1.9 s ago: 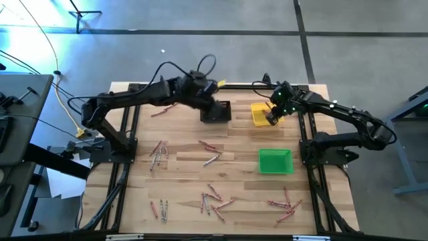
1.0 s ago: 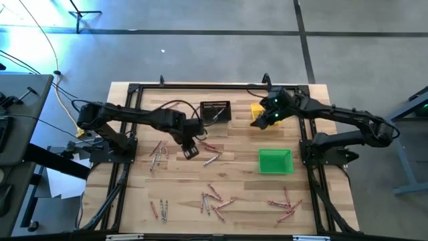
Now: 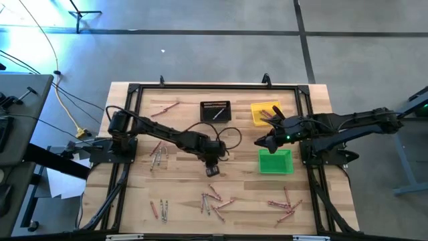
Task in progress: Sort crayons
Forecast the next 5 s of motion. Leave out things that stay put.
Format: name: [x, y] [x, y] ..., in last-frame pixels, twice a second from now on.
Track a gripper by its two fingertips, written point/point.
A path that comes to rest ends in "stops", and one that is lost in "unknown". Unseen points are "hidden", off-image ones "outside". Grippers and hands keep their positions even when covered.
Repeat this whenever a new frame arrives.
robot's left gripper: [215, 159]/[216, 162] [215, 161]/[216, 164] [221, 160]/[222, 164] [210, 153]/[212, 156] [211, 157]/[213, 160] [210, 158]/[211, 161] [207, 162]/[207, 162] [214, 157]/[214, 157] [223, 116]/[223, 116] [211, 101]/[211, 101] [208, 106]/[210, 108]
robot's right gripper: [256, 143]/[258, 141] [258, 146]/[260, 144] [259, 146]/[260, 144] [259, 146]/[260, 143] [259, 143]/[261, 141] [260, 142]/[261, 140] [259, 140]/[261, 138] [262, 139]/[262, 136] [261, 120]/[263, 117] [266, 105]/[269, 103] [268, 100]/[271, 99]

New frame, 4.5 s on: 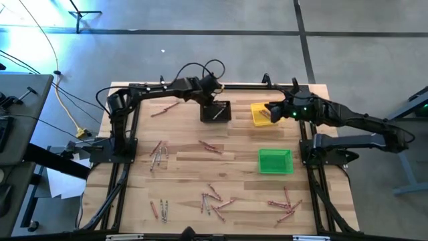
robot's left gripper: [211, 101]/[211, 101] [208, 106]/[210, 108] [221, 121]/[223, 124] [204, 161]/[206, 164] [173, 159]/[175, 163] [157, 160]/[160, 163] [156, 162]/[158, 166] [156, 163]/[157, 167] [157, 162]/[159, 165] [159, 159]/[161, 163] [164, 156]/[167, 159]
robot's right gripper: [266, 105]/[269, 103] [268, 100]/[271, 99] [263, 111]/[266, 109] [258, 130]/[260, 128] [233, 155]/[236, 153] [220, 182]/[223, 180] [212, 191]/[216, 187] [214, 192]/[218, 188] [218, 188]/[219, 187] [233, 164]/[233, 164] [270, 163]/[270, 163]

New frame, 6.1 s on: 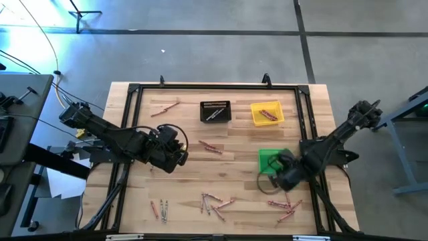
robot's left gripper: [179, 141]/[183, 143] [179, 141]/[182, 144] [179, 142]/[182, 145] [180, 142]/[183, 145] [180, 141]/[183, 144] [183, 132]/[186, 134] [187, 113]/[190, 115] [188, 93]/[191, 95] [186, 85]/[189, 88] [184, 82]/[186, 84] [183, 82]/[186, 84]
robot's right gripper: [279, 176]/[284, 174] [286, 195]/[291, 194] [286, 197]/[290, 196] [287, 196]/[288, 196] [289, 190]/[289, 190] [292, 146]/[292, 146] [284, 131]/[284, 131] [271, 114]/[271, 114] [267, 112]/[267, 112] [270, 102]/[270, 102] [272, 98]/[276, 99]

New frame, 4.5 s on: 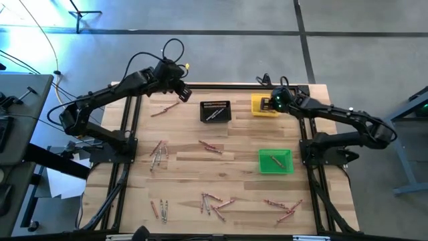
robot's left gripper: [184, 82]/[186, 84] [183, 82]/[186, 84] [187, 89]/[190, 91] [201, 111]/[203, 114] [208, 135]/[209, 138] [207, 143]/[209, 146] [207, 142]/[209, 145] [207, 142]/[209, 145] [207, 141]/[209, 144] [207, 141]/[209, 144] [207, 129]/[209, 132]
robot's right gripper: [270, 102]/[270, 102] [272, 98]/[276, 99] [272, 134]/[275, 134] [281, 187]/[283, 186] [292, 215]/[293, 211] [289, 220]/[289, 215] [286, 219]/[285, 214] [281, 219]/[281, 214] [281, 220]/[281, 219] [277, 212]/[277, 212] [257, 142]/[257, 142]

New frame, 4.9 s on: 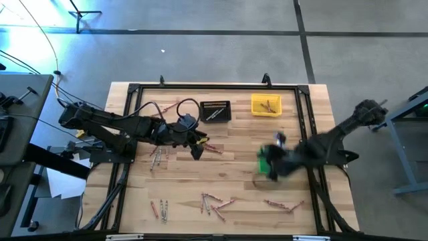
robot's left gripper: [207, 134]/[209, 137] [205, 100]/[207, 102] [195, 78]/[198, 80] [194, 77]/[197, 79] [197, 81]/[199, 83] [202, 90]/[205, 92] [212, 117]/[214, 120] [212, 129]/[214, 132] stops
robot's right gripper: [259, 155]/[259, 155] [257, 104]/[257, 103] [260, 96]/[261, 96] [263, 99]/[265, 97] [267, 124]/[270, 122] [279, 173]/[282, 169] [283, 204]/[285, 200] [281, 202]/[282, 197] [278, 205]/[279, 200] stops

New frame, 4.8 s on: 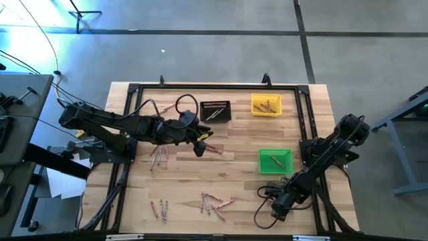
robot's left gripper: [211, 129]/[213, 132] [211, 129]/[213, 132] [211, 130]/[213, 133] [211, 129]/[213, 133] [210, 120]/[213, 123] [206, 99]/[209, 102] [203, 89]/[205, 91] [204, 95]/[207, 97] [209, 117]/[211, 120] [210, 135]/[212, 138] [208, 138]/[210, 141]
robot's right gripper: [275, 207]/[277, 202] [276, 206]/[277, 201] [275, 205]/[277, 200] [277, 204]/[277, 203] [279, 175]/[279, 174] [278, 161]/[278, 161] [275, 166]/[277, 164] [272, 175]/[274, 170] [288, 211]/[289, 207] [298, 209]/[297, 204] [297, 208]/[296, 205]

